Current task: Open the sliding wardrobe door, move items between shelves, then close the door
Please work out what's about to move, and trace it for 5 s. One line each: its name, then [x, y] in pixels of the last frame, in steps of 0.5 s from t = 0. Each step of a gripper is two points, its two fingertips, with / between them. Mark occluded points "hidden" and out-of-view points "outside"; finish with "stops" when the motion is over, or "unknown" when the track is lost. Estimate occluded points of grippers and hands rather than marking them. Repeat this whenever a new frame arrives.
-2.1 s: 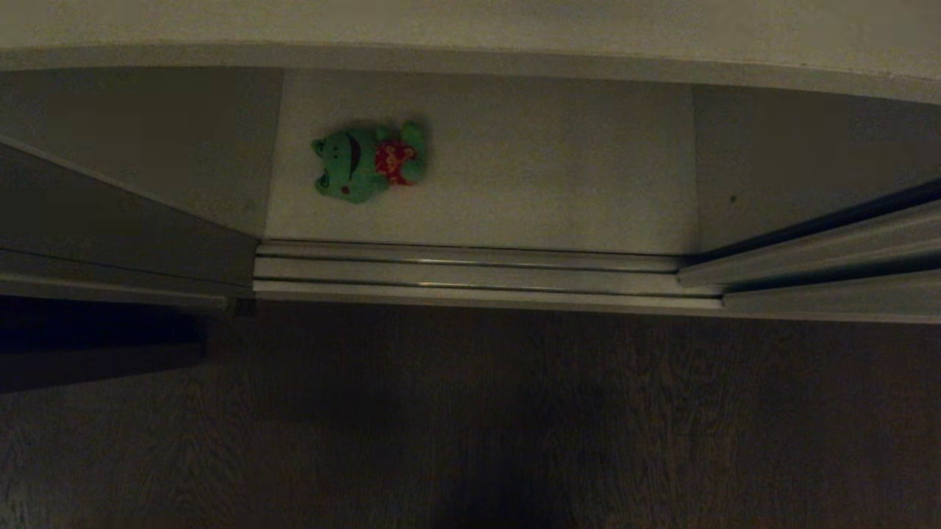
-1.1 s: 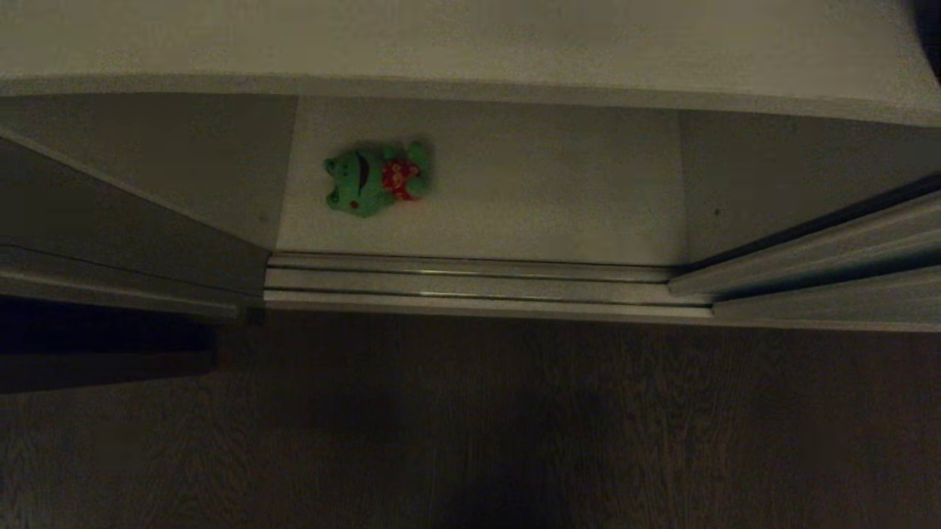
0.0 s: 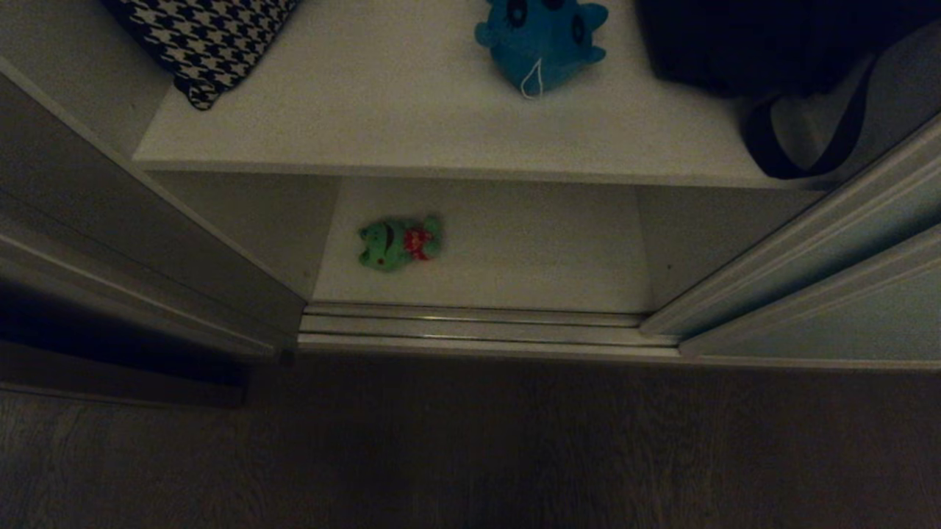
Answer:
blue plush toy with pink shirt: [541, 31] [529, 79] [526, 107] [525, 134] [523, 160] [531, 199] stops
robot's left gripper: outside outside outside outside outside outside outside outside [191, 70]/[192, 69] [430, 127]/[431, 127] [480, 187]/[509, 180]

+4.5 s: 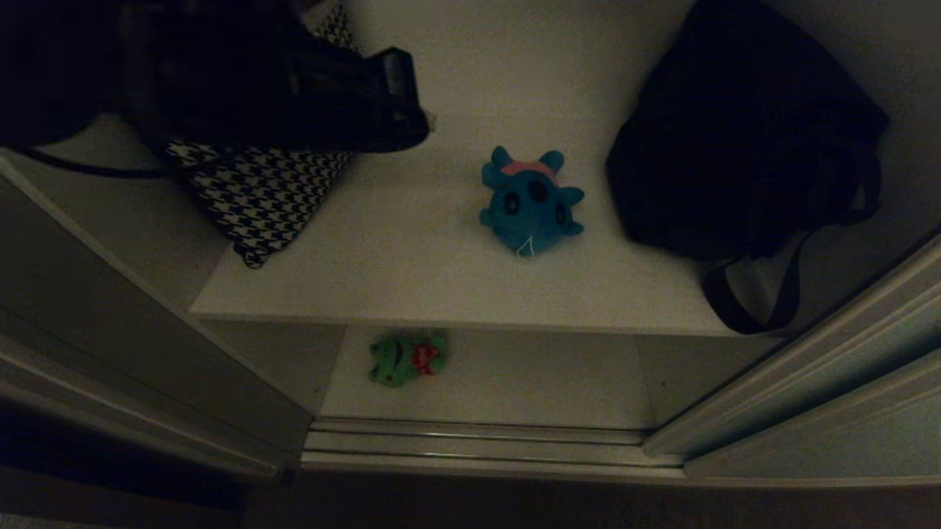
blue plush toy with pink shirt: [531, 201] [534, 199] [538, 197] [539, 192] [539, 187] [535, 179] [460, 129] [297, 156] [121, 341] [55, 470] [63, 493]
robot's left gripper: [422, 123]/[423, 122] [480, 185]/[506, 179] [487, 205]/[540, 195] [501, 201]/[562, 186] [515, 209]/[563, 199] [526, 183]/[538, 180] [473, 127]/[487, 123] [305, 144]/[323, 145] [4, 357]/[26, 362] outside outside

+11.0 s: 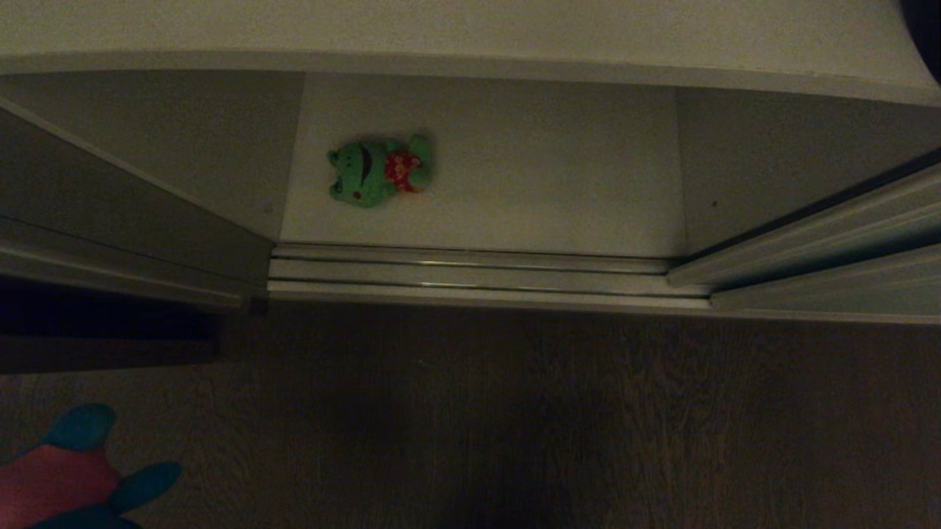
blue plush toy with pink shirt: [62, 503] [136, 471] [291, 381] [386, 284] [449, 217] [466, 192] [477, 180] [474, 184] stops
robot's left gripper: outside [108, 517]/[124, 524] [272, 383]/[282, 386] [390, 282]/[399, 283] [450, 210]/[459, 209] [468, 192]/[477, 192] [471, 199]/[481, 199] [455, 194]/[490, 195] [436, 178]/[483, 178] [426, 168]/[480, 167] [410, 190]/[420, 190]

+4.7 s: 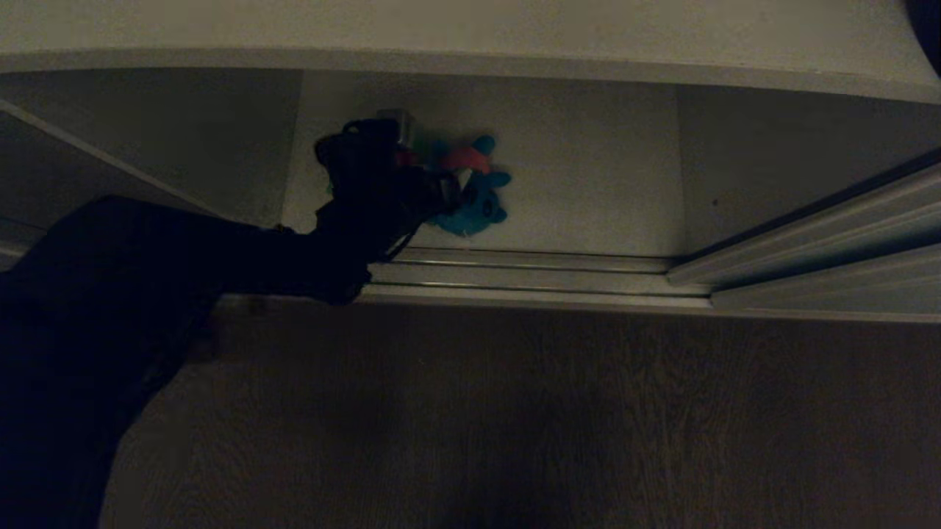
blue plush toy with pink shirt: [468, 188] [468, 188] [468, 188] [468, 188] [468, 188] [468, 188] [468, 208] [469, 229] [469, 250] [471, 276] [472, 297]
robot's left gripper: [424, 170]/[463, 171] [359, 225]/[360, 225] [102, 382]/[104, 382] outside stops

